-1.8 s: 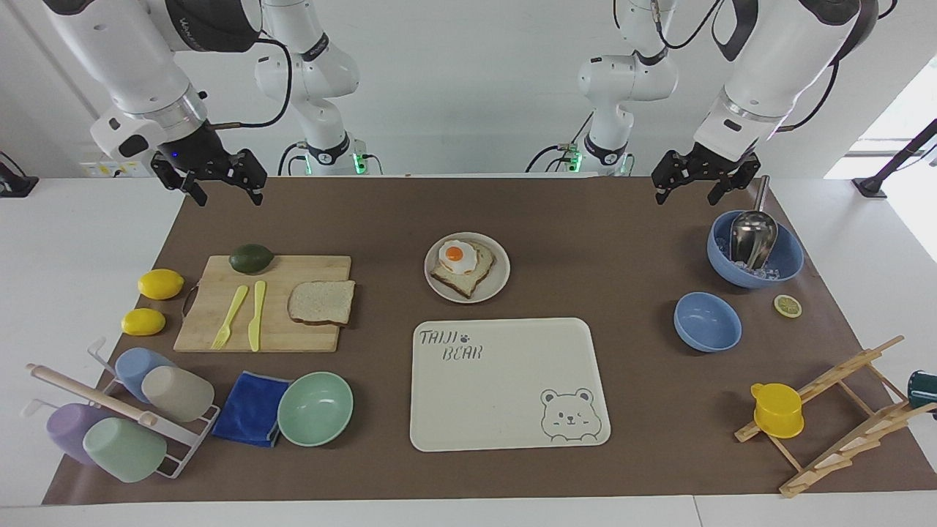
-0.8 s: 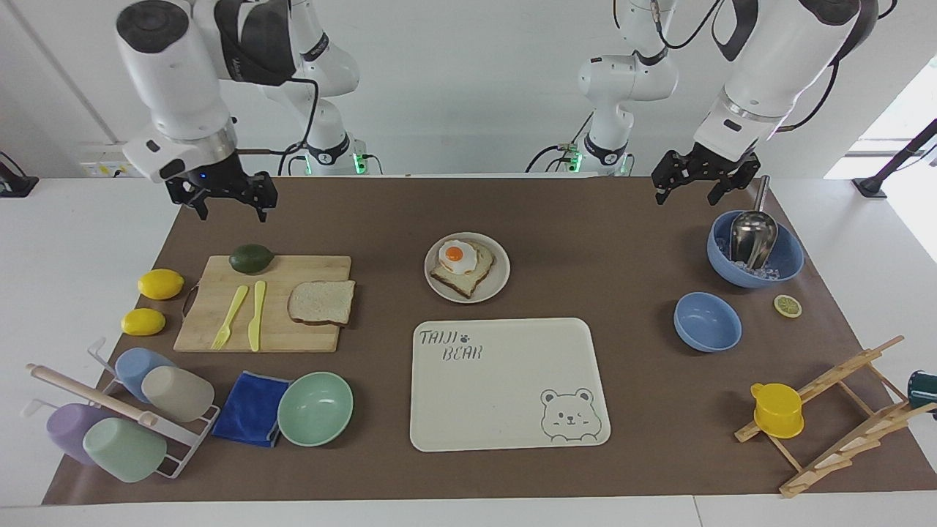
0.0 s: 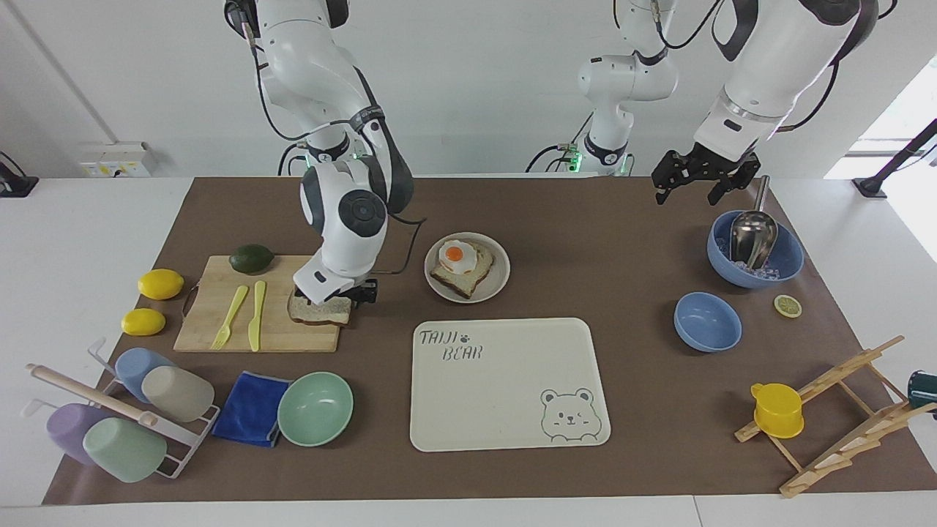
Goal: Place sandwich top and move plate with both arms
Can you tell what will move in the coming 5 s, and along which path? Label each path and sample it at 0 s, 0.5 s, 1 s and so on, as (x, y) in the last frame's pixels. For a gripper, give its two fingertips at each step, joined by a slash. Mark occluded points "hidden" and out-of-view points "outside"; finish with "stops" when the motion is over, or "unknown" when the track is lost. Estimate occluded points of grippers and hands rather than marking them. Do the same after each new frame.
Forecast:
plain bread slice: (321, 302) (321, 302) (321, 302) (320, 302) (318, 302) (348, 289) (405, 268) (443, 261) (450, 262) (458, 264) (465, 267)
robot's left gripper: (662, 200)/(711, 200) (662, 200)/(711, 200) (662, 200)/(711, 200) (662, 200)/(711, 200) (662, 200)/(711, 200) (662, 200)/(711, 200) (673, 202)/(721, 201) (678, 203)/(725, 201) (683, 205)/(729, 203) (679, 211)/(725, 209) (677, 212)/(723, 210)
robot's right gripper: (311, 302)/(354, 305) (321, 306)/(362, 309) (323, 303)/(361, 305) (323, 301)/(357, 303) (336, 298)/(346, 299) (359, 276)/(366, 276) (417, 250)/(422, 250) (457, 246)/(462, 246) (460, 248)/(465, 248) (464, 250)/(482, 250) (460, 253)/(502, 252)

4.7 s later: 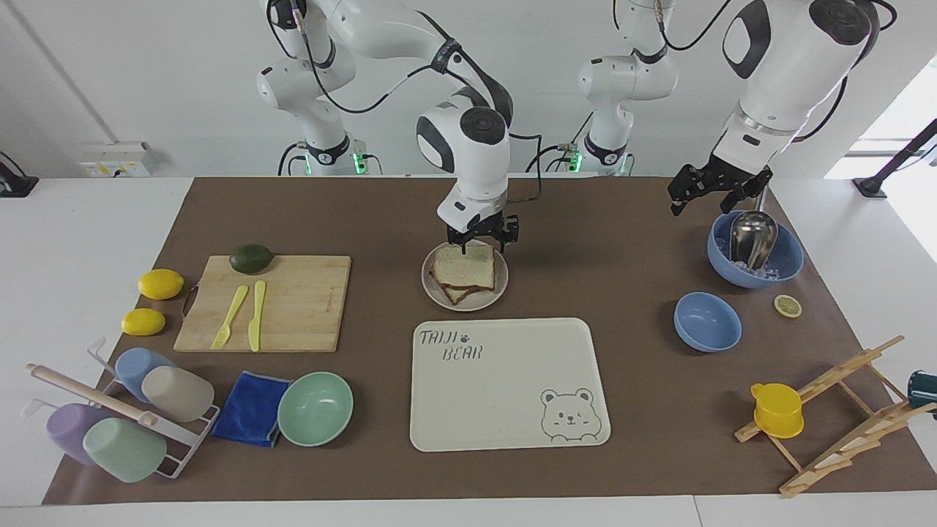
plain bread slice: (464, 266) (466, 268) (466, 268) (466, 268) (466, 268) (466, 268) (466, 268) (467, 268) (467, 268) (473, 270) (487, 281)
round white plate: (464, 275) (464, 275) (464, 275) (464, 275) (464, 275) (464, 275) (464, 275) (465, 275) (466, 274) (472, 276) (485, 286)
bread slice with fried egg: (461, 277) (461, 277) (461, 277) (461, 277) (461, 277) (461, 277) (461, 277) (462, 277) (462, 276) (468, 278) (481, 290)
robot's left gripper: (678, 212)/(724, 209) (658, 217)/(703, 217) (568, 242)/(609, 247) (520, 264)/(557, 270) (510, 271)/(543, 276) (497, 272)/(527, 277) (496, 273)/(518, 277) (503, 276)/(507, 277) (503, 277)/(505, 277) (508, 276)/(510, 276) (528, 278)/(529, 278)
robot's right gripper: (465, 252)/(497, 251) (425, 247)/(469, 245) (282, 224)/(331, 225) (231, 199)/(283, 203) (224, 198)/(276, 201) (203, 195)/(255, 197) (184, 195)/(236, 198) stops

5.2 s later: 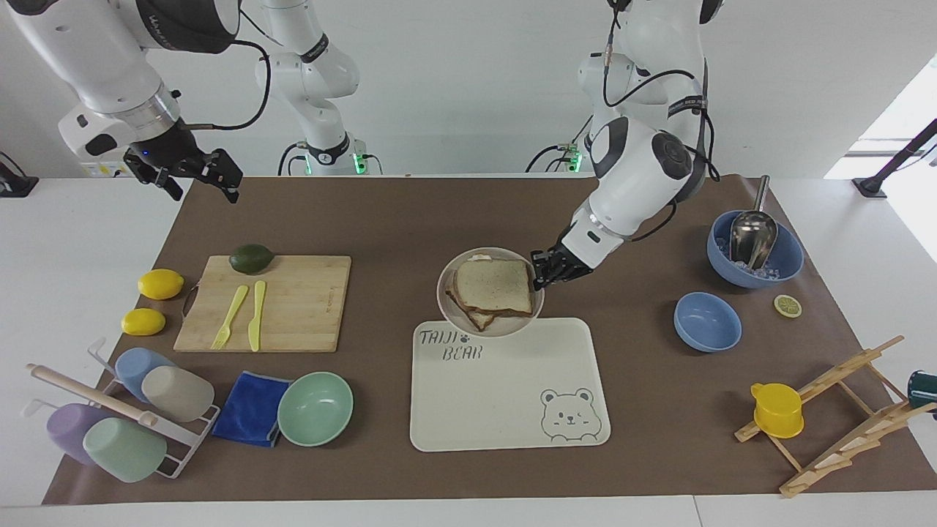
plain bread slice: (493, 287) (507, 333) (517, 370) stops
round white plate: (490, 291) (504, 340) (512, 377) stops
bread slice with fried egg: (486, 296) (500, 344) (511, 380) stops
robot's left gripper: (537, 289)/(539, 289) (556, 342)/(557, 342) (559, 369)/(560, 369) (556, 371)/(561, 370) (572, 376)/(608, 371) (630, 334)/(674, 328) (652, 257)/(700, 253) (653, 199)/(701, 197) (650, 203)/(699, 202) (656, 204)/(705, 203) (669, 205)/(717, 203)

